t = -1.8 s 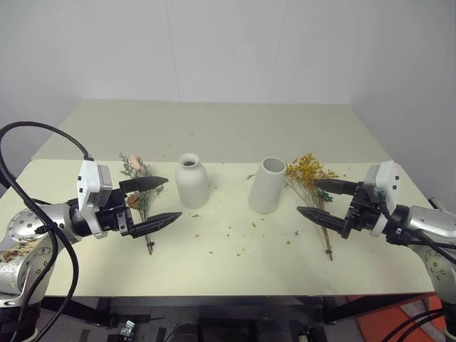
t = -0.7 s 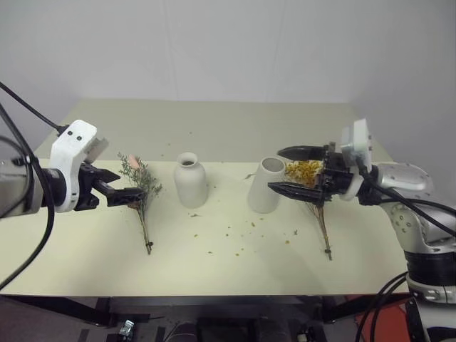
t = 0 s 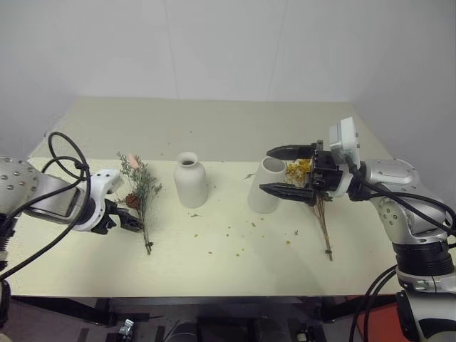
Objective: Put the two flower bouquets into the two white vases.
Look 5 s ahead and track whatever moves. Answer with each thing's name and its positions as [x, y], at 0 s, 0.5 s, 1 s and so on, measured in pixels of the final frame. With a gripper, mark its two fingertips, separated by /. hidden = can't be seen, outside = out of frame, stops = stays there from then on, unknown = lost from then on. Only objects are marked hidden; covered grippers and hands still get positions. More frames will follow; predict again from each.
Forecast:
green bouquet with pine cone: [142, 195] [142, 195] [147, 188] [139, 137] [139, 56] [171, 49] [178, 75] [179, 86] [179, 103] [189, 125] [185, 137]
left gripper: [134, 219]/[143, 227] [147, 217]/[157, 225] [143, 208]/[149, 213] [138, 169]/[142, 171] [151, 104]/[154, 106] [181, 96]/[184, 99] [186, 124]/[188, 126] [186, 134]/[189, 137] [184, 139]/[190, 143] [180, 144]/[193, 154] [183, 161]/[196, 185]
right gripper: [266, 153]/[259, 185] [269, 152]/[261, 186] [270, 153]/[262, 187] [271, 153]/[262, 186] [268, 149]/[256, 181] [260, 144]/[247, 175] [258, 144]/[245, 175] [258, 146]/[246, 177] [258, 147]/[246, 178] [260, 148]/[248, 180] [273, 152]/[260, 183]

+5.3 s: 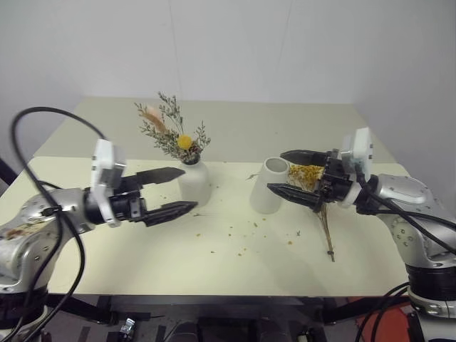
green bouquet with pine cone: [182, 145] [180, 144] [178, 142] [178, 142] [176, 143] [174, 144] stops
yellow flower bouquet: [315, 197] [315, 197] [315, 197] [315, 197] [312, 196] [320, 164] [348, 89] [340, 44] [295, 60] [280, 88] [271, 119]
left gripper: [185, 172]/[198, 204] [218, 170]/[231, 199] [232, 169]/[247, 193] [237, 170]/[252, 194] stops
right gripper: [280, 155]/[266, 185] [297, 175]/[282, 195] [314, 199]/[299, 207] [320, 217]/[307, 221] [318, 215]/[309, 219] [322, 185]/[318, 187] [330, 121]/[326, 123] [314, 83]/[310, 85] [279, 104]/[275, 105] [275, 129]/[268, 131] [280, 141]/[261, 146]

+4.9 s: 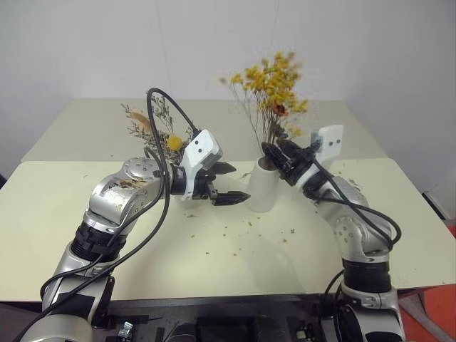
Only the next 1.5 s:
yellow flower bouquet: [270, 117] [272, 128] [274, 135] [276, 135]
left gripper: [237, 170]/[251, 196] [231, 170]/[246, 197] [207, 175]/[221, 203] [182, 179]/[196, 209]
right gripper: [277, 140]/[261, 144] [297, 151]/[272, 161] [314, 169]/[291, 186] [316, 179]/[297, 199]

